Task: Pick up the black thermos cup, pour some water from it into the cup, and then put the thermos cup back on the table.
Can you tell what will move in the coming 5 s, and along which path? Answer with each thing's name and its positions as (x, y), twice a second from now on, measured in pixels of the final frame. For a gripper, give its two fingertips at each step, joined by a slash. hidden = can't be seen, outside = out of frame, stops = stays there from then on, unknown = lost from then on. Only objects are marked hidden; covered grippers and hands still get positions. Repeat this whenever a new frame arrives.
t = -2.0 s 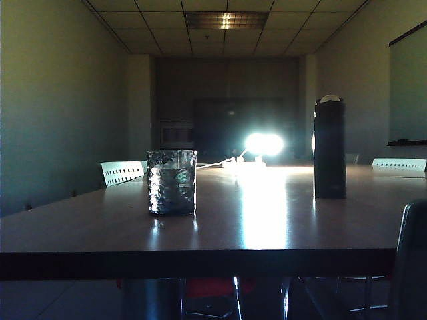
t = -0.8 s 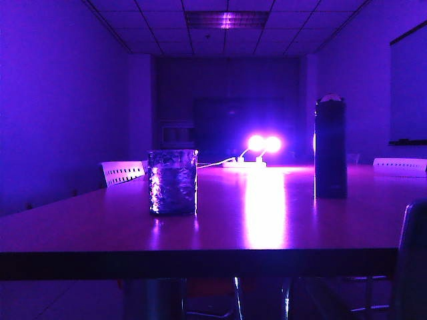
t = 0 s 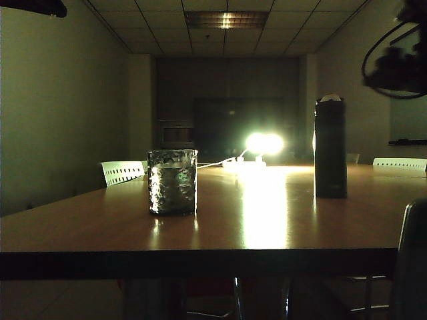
black thermos cup: (330, 147) (330, 147) (330, 147) (330, 147) (330, 147) (325, 141) (315, 135) (312, 139) (309, 144) (301, 147) (297, 147)
robot's right gripper: (366, 82)/(383, 84) (338, 120)/(370, 123) (317, 139)/(346, 142) (317, 147)/(340, 148) (316, 147)/(336, 148) (314, 140)/(334, 142) (300, 134)/(325, 134) (294, 133)/(321, 133) (296, 145)/(323, 147) (283, 146)/(314, 149) (276, 150)/(312, 151)

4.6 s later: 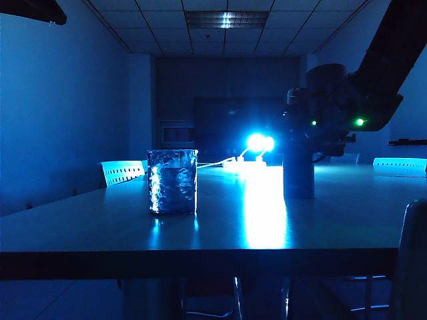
robot's right gripper: (282, 146)/(313, 148) (274, 150)/(310, 150) (278, 143)/(314, 143) (284, 142)/(320, 143) (306, 121)/(340, 127) (316, 107)/(337, 120) (293, 125)/(314, 132) (285, 133)/(309, 138) (279, 139)/(303, 142) (271, 139)/(295, 141) (274, 147)/(291, 149)

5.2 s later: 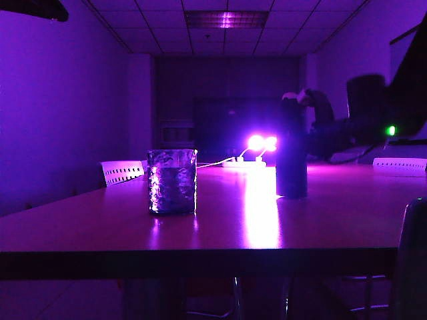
black thermos cup: (292, 146) (293, 117) (270, 116) (247, 115) (243, 124) (243, 137) (231, 137) (226, 139) (221, 141) (227, 145) (234, 150)
robot's left gripper: (67, 17)/(67, 17) (67, 17)/(67, 17) (68, 15)/(68, 15) (69, 15)/(69, 15) (71, 13)/(71, 13) (71, 13)/(71, 13) (72, 13)/(72, 13) stops
robot's right gripper: (274, 144)/(291, 147) (275, 117)/(293, 121) (254, 106)/(274, 106) (221, 111)/(242, 111) (223, 125)/(243, 120) (224, 144)/(244, 136) (216, 146)/(237, 133) (217, 149)/(235, 133) (209, 151)/(225, 132) (214, 154)/(227, 132) (220, 163)/(229, 138)

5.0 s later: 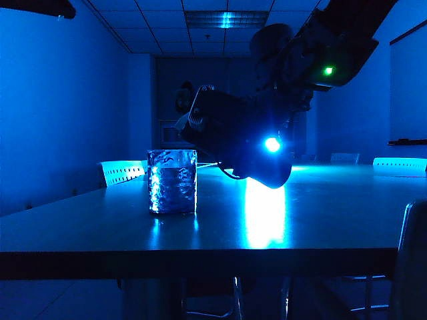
black thermos cup: (235, 151) (234, 147) (234, 142) (233, 138) (233, 132) (233, 124) (233, 118) (232, 110) (233, 113) stops
robot's left gripper: (75, 15)/(75, 15) (68, 29)/(68, 29) stops
robot's right gripper: (220, 164)/(229, 139) (224, 164)/(228, 138) (225, 161)/(227, 133) (225, 157)/(225, 129) (225, 148)/(224, 119) (227, 144)/(225, 116) (228, 139)/(225, 110) (226, 125)/(225, 95) (229, 133)/(226, 103) stops

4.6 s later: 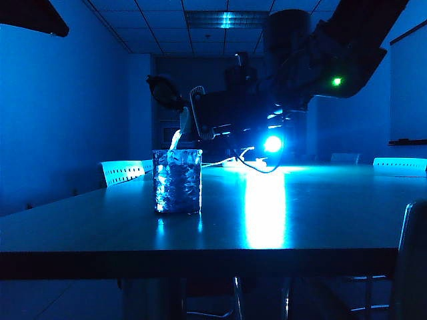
black thermos cup: (233, 116) (233, 116) (233, 116) (233, 115) (233, 115) (233, 115) (233, 116) (235, 123) (277, 108) (313, 97) (332, 97)
robot's right gripper: (229, 131)/(224, 101) (229, 131)/(224, 101) (228, 130)/(224, 100) (228, 130)/(224, 100) (229, 130)/(225, 100) (229, 130)/(225, 100) (229, 130)/(225, 100) (229, 140)/(228, 110) (243, 132)/(254, 106) (293, 95)/(319, 83) (312, 100)/(336, 98)

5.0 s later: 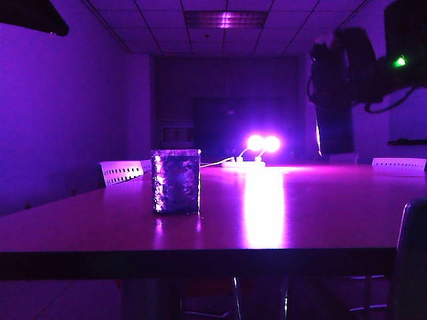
black thermos cup: (332, 96) (330, 123) (329, 144) (330, 146) (335, 146) stops
robot's left gripper: (68, 32)/(68, 32) (68, 32)/(68, 32) (68, 32)/(68, 32) (68, 32)/(68, 32) (68, 32)/(68, 32) (68, 32)/(68, 32) (68, 32)/(68, 32) outside outside outside outside
robot's right gripper: (311, 99)/(335, 97) (312, 130)/(335, 129) (310, 145)/(333, 145) (305, 139)/(336, 138) (320, 121)/(349, 124) (322, 131)/(352, 134) (339, 120)/(371, 121) (384, 40)/(384, 40) outside outside outside

